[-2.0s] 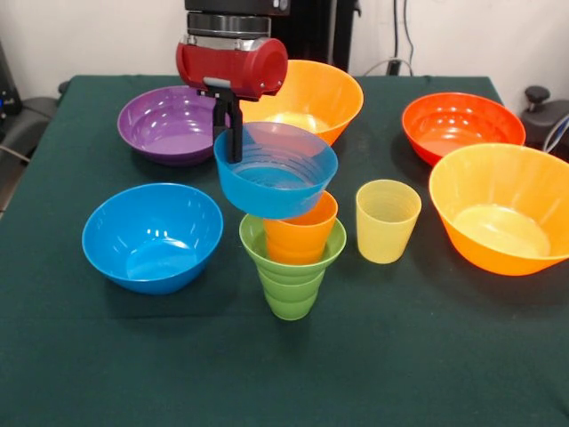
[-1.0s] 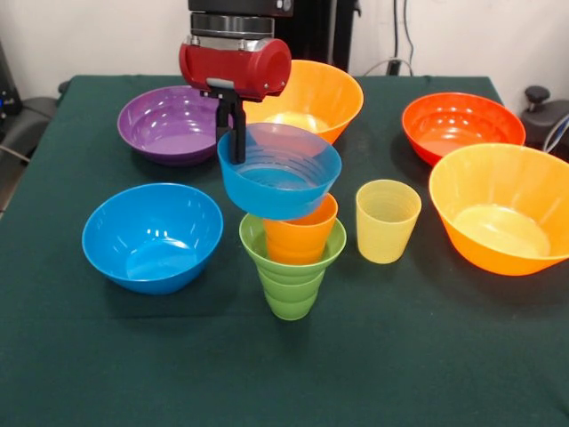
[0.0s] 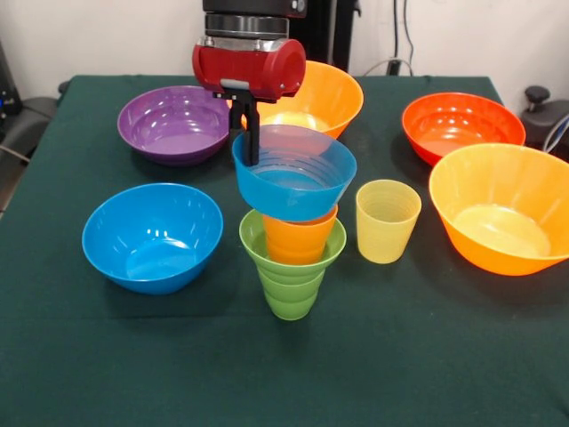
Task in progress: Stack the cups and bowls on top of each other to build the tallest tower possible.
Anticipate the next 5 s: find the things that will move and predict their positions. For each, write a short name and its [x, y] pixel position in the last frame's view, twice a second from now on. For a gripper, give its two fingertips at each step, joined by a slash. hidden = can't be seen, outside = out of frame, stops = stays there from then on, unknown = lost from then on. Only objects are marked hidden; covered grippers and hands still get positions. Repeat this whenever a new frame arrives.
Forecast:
translucent blue bowl: [294, 172] [296, 172] [298, 173] [306, 176] [312, 177] [307, 177] [281, 176] [267, 176] [274, 176] [285, 176] [285, 176]
gripper: [244, 159]/[244, 159] [245, 159]/[245, 159] [247, 160]/[247, 160] [254, 162]/[254, 162] [261, 164]/[261, 164] [257, 164]/[257, 164] [236, 163]/[236, 163] [215, 161]/[215, 161] [223, 162]/[223, 162] [235, 162]/[235, 162] [235, 162]/[235, 162]

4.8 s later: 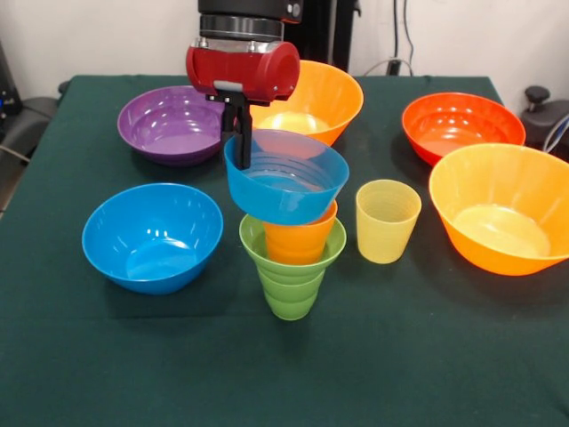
translucent blue bowl: [285, 176] [285, 176] [292, 177] [292, 177] [288, 178] [282, 177] [287, 176] [299, 173] [307, 167] [306, 167] [299, 168]
gripper: [235, 162]/[235, 162] [234, 162]/[234, 162] [238, 163]/[238, 163] [239, 164]/[239, 164] [239, 164]/[239, 164] [231, 164]/[231, 164] [234, 163]/[234, 163] [247, 161]/[247, 161] [260, 154]/[260, 154] [261, 156]/[261, 156] [257, 156]/[257, 156]

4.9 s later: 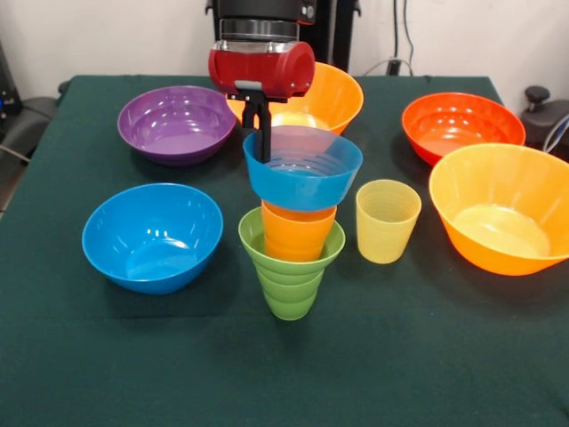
translucent blue bowl: [302, 167] [286, 169] [281, 170] [280, 171] [274, 172] [269, 177] [266, 179] [267, 180] [277, 179] [288, 178] [282, 178]
gripper: [257, 156]/[257, 156] [245, 158]/[245, 158] [236, 156]/[236, 156] [235, 157]/[235, 157] [228, 159]/[228, 159] [223, 164]/[223, 164] [218, 166]/[218, 166] [218, 166]/[218, 166] [227, 165]/[227, 165] [239, 166]/[239, 166] [236, 165]/[236, 165]

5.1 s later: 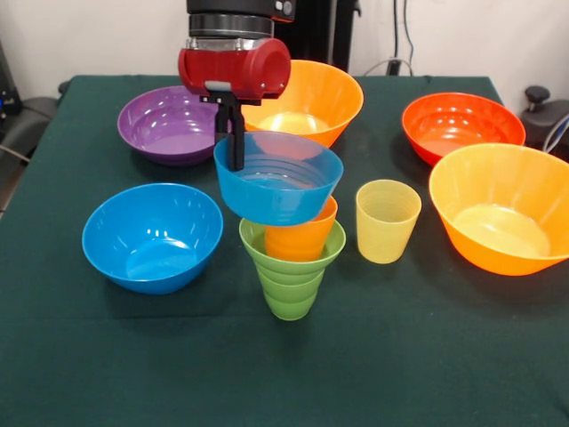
translucent blue bowl: [278, 178] [274, 178] [284, 178] [296, 180] [302, 180] [300, 180] [296, 180] [297, 180] [299, 179] [304, 176] [306, 174]
gripper: [233, 164]/[233, 164] [226, 165]/[226, 165] [229, 165]/[229, 165] [245, 167]/[245, 167] [257, 168]/[257, 168] [251, 167]/[251, 167] [246, 167]/[246, 167] [247, 167]/[247, 167] [249, 166]/[249, 166] [257, 162]/[257, 162] [260, 161]/[260, 161]

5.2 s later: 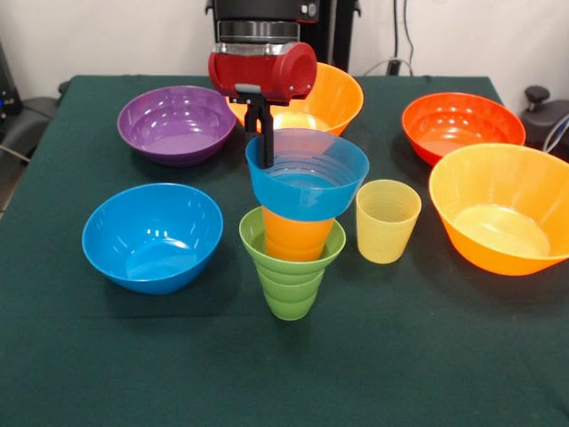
translucent blue bowl: [307, 173] [307, 173] [307, 173] [304, 173] [300, 172] [300, 172] [297, 173] [295, 177] [299, 180] stops
gripper: [260, 161]/[260, 161] [260, 161]/[260, 161] [260, 161]/[260, 161] [258, 161]/[258, 161] [253, 159]/[253, 159] [252, 159]/[252, 159] [252, 159]/[252, 159] [246, 164]/[246, 164] [247, 167]/[247, 167] [255, 168]/[255, 168] [251, 168]/[251, 168]

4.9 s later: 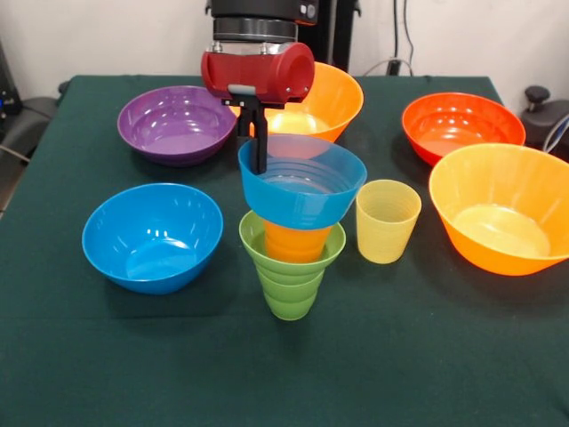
translucent blue bowl: [302, 181] [300, 181] [300, 181] [299, 182] [299, 186] [299, 186] [300, 177] [302, 165] [304, 165] [296, 164] [288, 160]
gripper: [252, 168]/[252, 168] [249, 167]/[249, 167] [249, 167]/[249, 167] [250, 168]/[250, 168] [257, 173]/[257, 173] [257, 173]/[257, 173] [271, 176]/[242, 169] [272, 176]/[242, 168] [276, 175]/[246, 167] [267, 169]/[237, 161] [258, 152]/[228, 143]

